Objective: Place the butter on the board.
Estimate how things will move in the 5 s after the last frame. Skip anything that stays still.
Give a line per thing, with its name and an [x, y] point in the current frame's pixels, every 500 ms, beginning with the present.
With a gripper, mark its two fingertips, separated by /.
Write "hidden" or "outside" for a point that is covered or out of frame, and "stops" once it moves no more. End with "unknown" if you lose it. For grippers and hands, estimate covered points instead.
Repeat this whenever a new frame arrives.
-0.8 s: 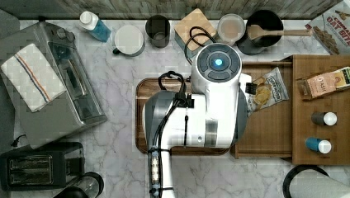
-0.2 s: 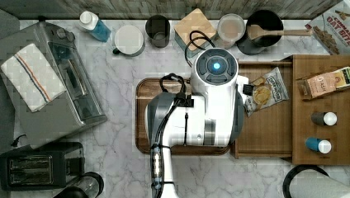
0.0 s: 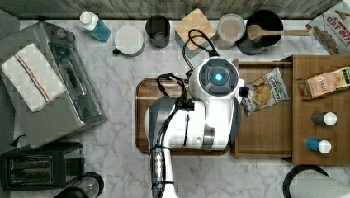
gripper: [200, 95]/[197, 90] [181, 110]/[179, 106] [164, 127]/[161, 123] [160, 136]/[157, 133] [156, 132]/[154, 129] [159, 144]/[151, 131] [160, 140]/[148, 122] stops

